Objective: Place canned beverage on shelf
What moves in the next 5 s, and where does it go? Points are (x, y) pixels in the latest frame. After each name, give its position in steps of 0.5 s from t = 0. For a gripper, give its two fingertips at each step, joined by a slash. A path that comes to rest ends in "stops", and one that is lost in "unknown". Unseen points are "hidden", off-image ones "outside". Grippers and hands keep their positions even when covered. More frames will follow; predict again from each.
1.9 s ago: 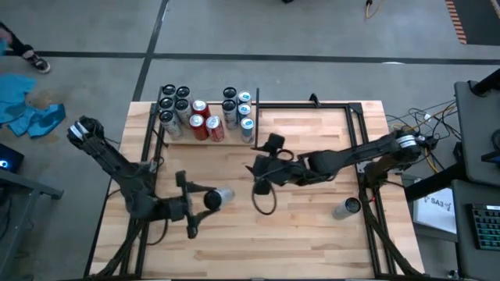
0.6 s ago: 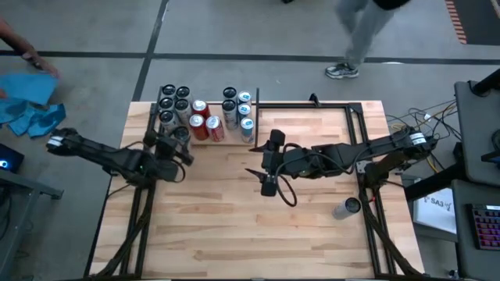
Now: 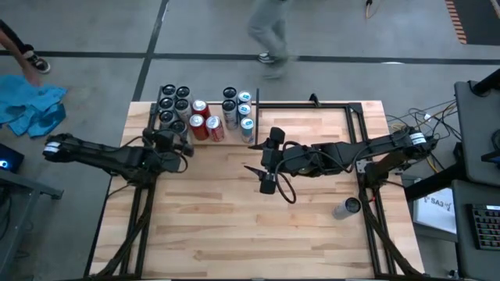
robot's left gripper: (174, 123)/(186, 127) (175, 121)/(188, 125) (176, 120)/(189, 123) (175, 119)/(190, 122) (174, 118)/(189, 121) (173, 117)/(188, 119) (173, 112)/(189, 116) (184, 136)/(191, 146) (178, 136)/(179, 137) (182, 135)/(182, 135) (179, 130)/(179, 130)

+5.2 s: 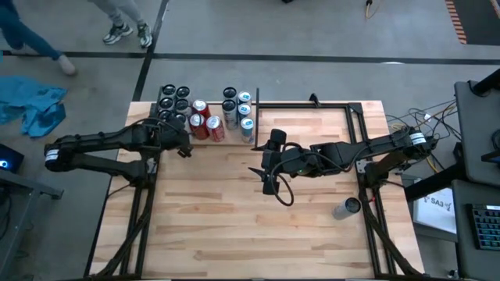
robot's left gripper: (178, 129)/(178, 129) (178, 127)/(178, 127) (185, 128)/(185, 128) (198, 155)/(198, 155) (188, 190)/(188, 190) (198, 212)/(198, 212) (203, 188)/(203, 188) (200, 174)/(200, 174) (190, 153)/(190, 153) (190, 150)/(190, 150) (189, 149)/(189, 149)
robot's right gripper: (249, 167)/(251, 151) (249, 167)/(251, 151) (249, 167)/(252, 151) (249, 169)/(252, 153) (248, 169)/(251, 153) (245, 168)/(249, 152) (245, 168)/(249, 152) (243, 162)/(247, 147) (242, 136)/(250, 123) (239, 115)/(247, 104) (267, 118)/(277, 108)

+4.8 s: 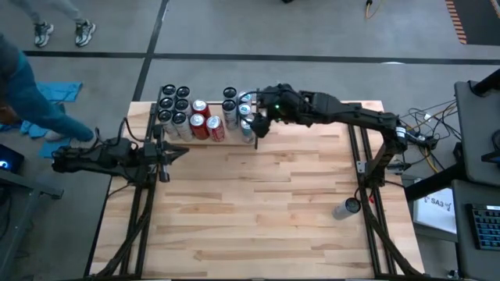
silver can with black top: (346, 208) (346, 208) (346, 208) (346, 208) (346, 208) (346, 208) (344, 208) (295, 189) (259, 181) (245, 175) (238, 177)
robot's left gripper: (190, 150)/(190, 150) (189, 149)/(189, 149) (197, 163)/(197, 163) (200, 163)/(200, 163) (200, 162)/(200, 162) (200, 162)/(200, 162) (200, 163)/(200, 163) (211, 165)/(211, 165) (223, 173)/(223, 178) (233, 173)/(231, 189) (240, 172)/(239, 188)
robot's right gripper: (252, 113)/(261, 103) (285, 142)/(295, 133) (304, 182)/(314, 173) (332, 194)/(345, 187) (342, 208)/(360, 198) (342, 214)/(359, 204) (340, 211)/(351, 205) (300, 193)/(307, 183) (267, 187)/(264, 174) (252, 178)/(246, 167) (243, 181)/(237, 170)

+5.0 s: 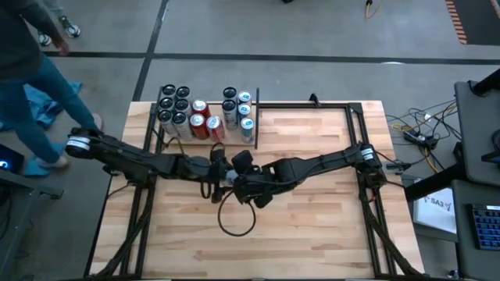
silver can with black top: (238, 177) (233, 172) (226, 169) (216, 173) (209, 168) (208, 164) (210, 163) (213, 164) (219, 162) (230, 134) (230, 131)
robot's left gripper: (240, 172)/(239, 188) (239, 168)/(240, 180) (230, 162)/(233, 174) (222, 165)/(225, 179) (215, 161)/(218, 175) (213, 157)/(217, 170) (214, 156)/(220, 169) (218, 157)/(223, 169) (216, 153)/(224, 172) (203, 143)/(213, 162) (189, 131)/(202, 149)
robot's right gripper: (243, 181)/(237, 170) (241, 181)/(234, 167) (243, 172)/(240, 151) (236, 172)/(237, 149) (219, 177)/(223, 155) (211, 176)/(218, 153) (207, 172)/(212, 150) (208, 169)/(211, 153) (211, 164)/(214, 150) (221, 136)/(226, 123) (221, 129)/(228, 119)

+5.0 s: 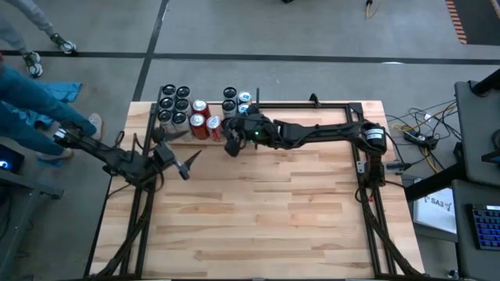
robot's left gripper: (189, 131)/(202, 149) (183, 127)/(196, 144) (182, 126)/(194, 143) (182, 126)/(195, 143) (182, 126)/(195, 143) (182, 126)/(195, 144) (182, 126)/(195, 144) (186, 130)/(197, 145) (188, 132)/(195, 142) stops
robot's right gripper: (221, 129)/(228, 119) (223, 125)/(231, 115) (221, 126)/(229, 117) (222, 125)/(230, 117) (221, 125)/(231, 116) (221, 125)/(231, 114) (220, 119)/(229, 107) (230, 125)/(232, 121) (238, 130)/(238, 129) (235, 125)/(235, 125) (232, 118)/(233, 118)

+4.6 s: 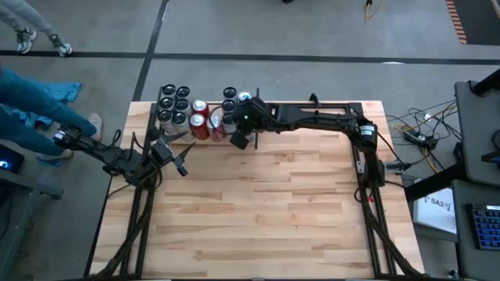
robot's left gripper: (188, 132)/(195, 141) (188, 132)/(195, 141) (188, 132)/(195, 141) (189, 132)/(195, 141) (189, 132)/(195, 141) (189, 133)/(195, 142) (194, 178)/(193, 183) (193, 181)/(193, 182) (191, 178)/(191, 178) (193, 166)/(193, 166) (197, 165)/(197, 165)
robot's right gripper: (236, 123)/(236, 123) (229, 116)/(230, 116) (224, 116)/(224, 116) (223, 117)/(223, 117) (223, 120)/(223, 120) (221, 121)/(221, 120) (241, 140)/(241, 140) (278, 146)/(278, 146) (298, 149)/(298, 149) (312, 154)/(312, 154) (314, 155)/(314, 155)

